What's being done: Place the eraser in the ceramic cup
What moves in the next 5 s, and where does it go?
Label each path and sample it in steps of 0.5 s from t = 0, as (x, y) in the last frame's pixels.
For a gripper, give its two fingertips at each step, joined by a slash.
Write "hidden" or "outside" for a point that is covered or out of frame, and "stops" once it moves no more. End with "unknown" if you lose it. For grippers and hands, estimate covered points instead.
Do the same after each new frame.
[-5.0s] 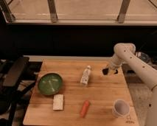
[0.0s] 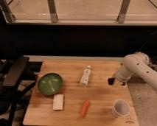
robot's right gripper: (113, 84)/(113, 82) (114, 87)/(114, 85) (115, 89)/(115, 87) (116, 91)/(115, 89) (115, 89)/(115, 86) (116, 94)/(115, 91) (116, 95)/(116, 93) (116, 96)/(116, 94) (116, 97)/(116, 94) (116, 95)/(116, 93) (118, 102)/(117, 95)

